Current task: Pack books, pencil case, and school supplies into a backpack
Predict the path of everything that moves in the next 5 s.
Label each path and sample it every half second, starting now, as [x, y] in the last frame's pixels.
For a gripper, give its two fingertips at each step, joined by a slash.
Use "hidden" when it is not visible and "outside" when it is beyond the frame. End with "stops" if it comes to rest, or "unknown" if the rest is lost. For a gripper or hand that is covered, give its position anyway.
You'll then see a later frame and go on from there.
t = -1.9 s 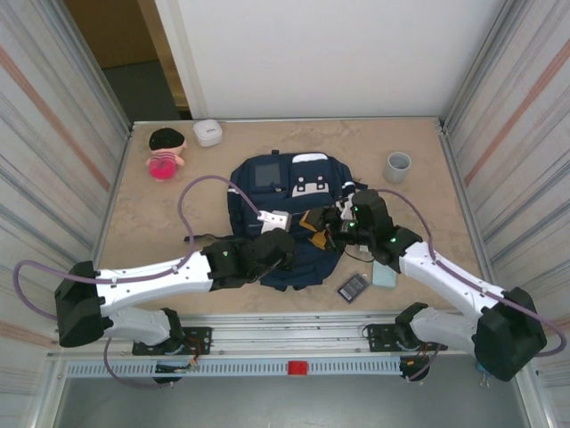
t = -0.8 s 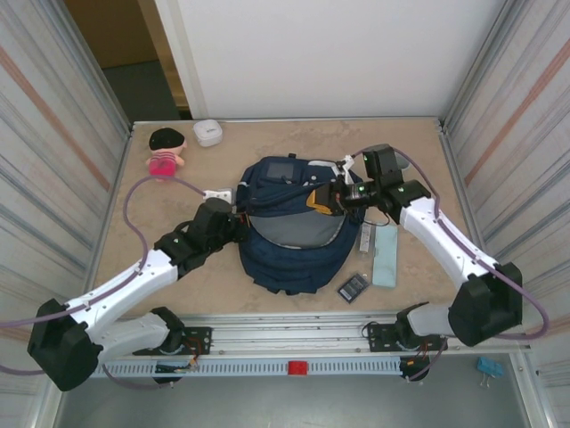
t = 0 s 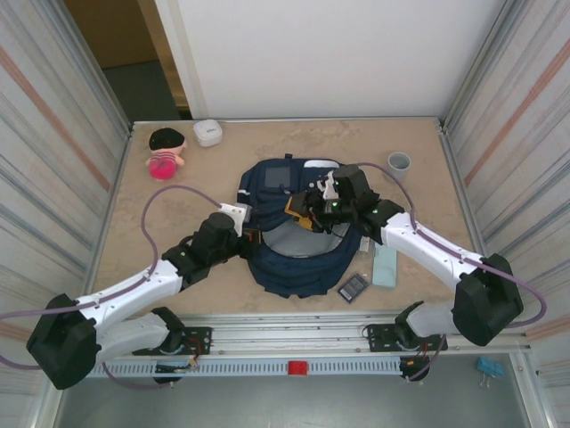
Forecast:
navy blue backpack: [298, 225] [301, 227] [298, 235] [297, 235] [288, 232] [272, 232] [272, 232] [273, 232] [274, 232] [277, 230] [282, 230]
light blue pencil case: [385, 255] [385, 255] [385, 255] [385, 255] [385, 255] [385, 255] [387, 256] [376, 239] [356, 226] [301, 226] [276, 216]
robot's left gripper: [258, 231]/[258, 231] [248, 216]/[248, 216] [234, 207]/[248, 208] [259, 182]/[283, 211] [262, 186]/[264, 188] [246, 187]/[248, 189] [246, 188]/[248, 190] [247, 188]/[249, 190] [252, 192]/[254, 194] [258, 194]/[260, 196] [257, 192]/[260, 194]
robot's right gripper: [286, 208]/[294, 217] [299, 193]/[301, 194] [300, 193]/[301, 194] [287, 191]/[288, 192] [331, 181]/[352, 193] [371, 241]/[401, 255] [379, 247]/[406, 258] [379, 250]/[398, 257] [341, 212]/[354, 224] [294, 209]/[303, 228] [295, 197]/[306, 223]

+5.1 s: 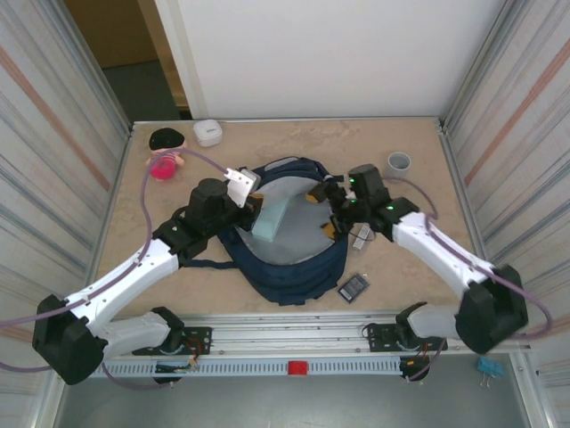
navy blue backpack: [283, 230] [283, 230] [283, 230] [281, 230] [281, 230] [281, 230] [281, 230] [294, 220] [296, 220] [299, 222] [307, 225]
small dark flat box: [354, 288] [354, 288] [354, 288] [354, 288] [356, 254] [310, 228] [283, 226] hidden hidden hidden hidden
robot's left gripper: [257, 192]/[260, 194] [255, 191]/[257, 192] [253, 190]/[255, 191] [249, 190]/[252, 191] [249, 190]/[252, 192] [251, 191]/[253, 192] [263, 198]/[265, 200] [293, 213]/[307, 234] [241, 198]/[265, 207] [230, 216]/[254, 218] [245, 223]/[263, 230]
robot's right gripper: [309, 199]/[322, 225] [351, 271]/[372, 292] [343, 285]/[365, 302] [344, 285]/[359, 297] [347, 250]/[363, 260] [300, 223]/[316, 234] [311, 194]/[326, 216] [328, 186]/[343, 208] [298, 252]/[313, 226] [305, 256]/[305, 250] [320, 237]/[320, 235]

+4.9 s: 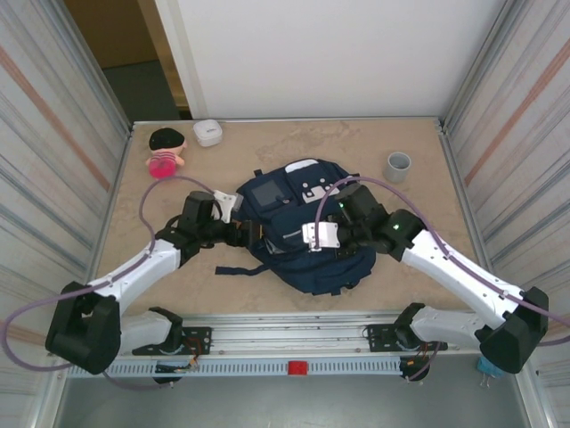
robot's left gripper: [241, 223]/[260, 228] [259, 232]/[267, 240] [272, 237]/[272, 237] [255, 226]/[264, 235] [259, 225]/[268, 233] [272, 226]/[272, 226] [272, 231]/[272, 231] [272, 230]/[272, 230] [276, 236]/[276, 236] [291, 242]/[295, 248] [279, 215]/[285, 247]
robot's right gripper: [318, 238]/[318, 237] [324, 233]/[324, 232] [323, 230]/[323, 228] [322, 229]/[322, 227] [322, 231]/[322, 229] [322, 232]/[323, 226] [300, 255]/[305, 229] [295, 264]/[299, 241] [298, 242]/[299, 239] [297, 233]/[298, 230] [312, 243]/[312, 240]

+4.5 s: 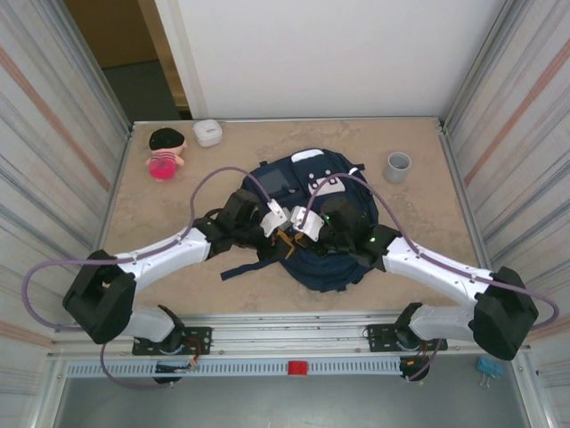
navy blue backpack: [311, 218] [311, 223] [311, 227] [308, 227] [303, 225] [298, 224] [293, 223] [288, 222] [283, 221] [281, 219] [280, 215]
robot's left gripper: [291, 242]/[294, 248] [279, 215]/[285, 246] [296, 236]/[296, 241] [294, 235]/[294, 237] [296, 234]/[297, 235] [298, 231]/[298, 232] [297, 229]/[298, 231] [274, 221]/[283, 238] [229, 253]/[250, 247] [223, 239]/[241, 224] [229, 201]/[245, 185]
robot's right gripper: [297, 233]/[298, 231] [312, 243]/[312, 240] [315, 245]/[315, 241] [320, 235]/[331, 229] [306, 244]/[320, 243] [313, 230]/[321, 230] [327, 226]/[328, 226] [331, 240]/[332, 240] [322, 252]/[323, 251] [295, 263]/[296, 262] [268, 253]/[270, 252]

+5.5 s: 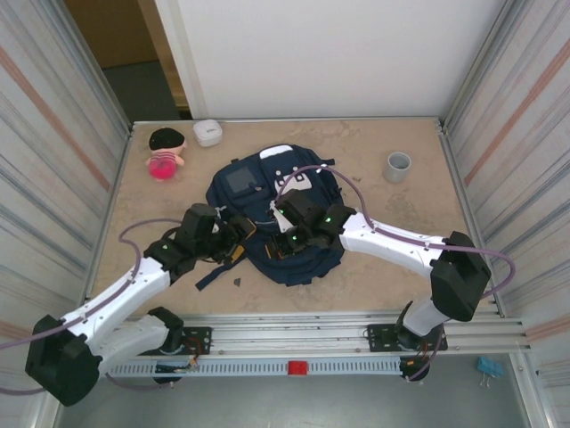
navy blue backpack: [280, 212] [280, 213] [273, 218] [275, 220] [274, 221] [276, 227] [278, 228] [276, 229] [268, 234] [272, 235] [275, 236]
robot's left gripper: [241, 244]/[252, 227] [256, 229]/[256, 229] [236, 229]/[237, 229] [225, 217]/[245, 221] [294, 230]/[298, 239] [282, 234]/[282, 235] [273, 235]/[273, 236] [270, 225]/[275, 253] [292, 235]/[298, 248] [287, 244]/[287, 247] [275, 229]/[281, 254]
robot's right gripper: [269, 251]/[270, 251] [278, 251]/[279, 250] [310, 243]/[311, 243] [307, 245]/[308, 245] [306, 246]/[307, 246] [327, 232]/[328, 232] [327, 221]/[328, 221] [323, 221]/[324, 221] [316, 233]/[317, 233] [324, 223]/[325, 223] [327, 211]/[340, 209]

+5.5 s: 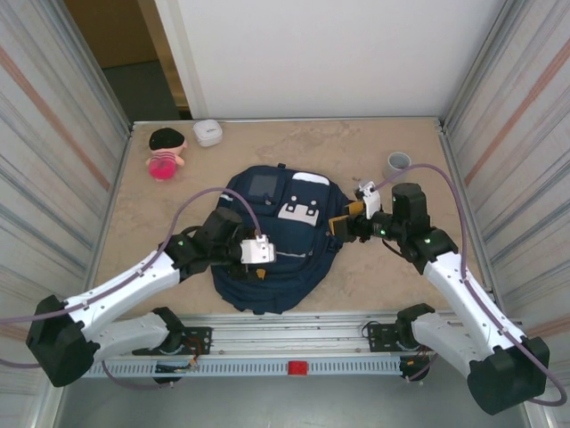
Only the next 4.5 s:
navy blue backpack: [278, 237] [274, 236] [273, 235] [273, 235] [273, 235] [274, 235] [278, 232] [283, 227] [286, 227] [288, 230]
robot's left gripper: [261, 239]/[262, 268] [260, 250]/[260, 251] [257, 245]/[258, 246] [258, 244]/[258, 245] [258, 244]/[258, 245] [258, 242]/[259, 243] [258, 237]/[258, 237] [269, 229]/[270, 230] [273, 229]/[273, 229] [274, 235]/[274, 236]
robot's right gripper: [330, 220]/[344, 209] [321, 234]/[330, 222] [304, 239]/[310, 231] [305, 243]/[310, 235] [303, 241]/[308, 233] [304, 243]/[306, 238] [309, 238]/[309, 238] [294, 244]/[295, 243] [291, 236]/[301, 228] [309, 237]/[315, 217]

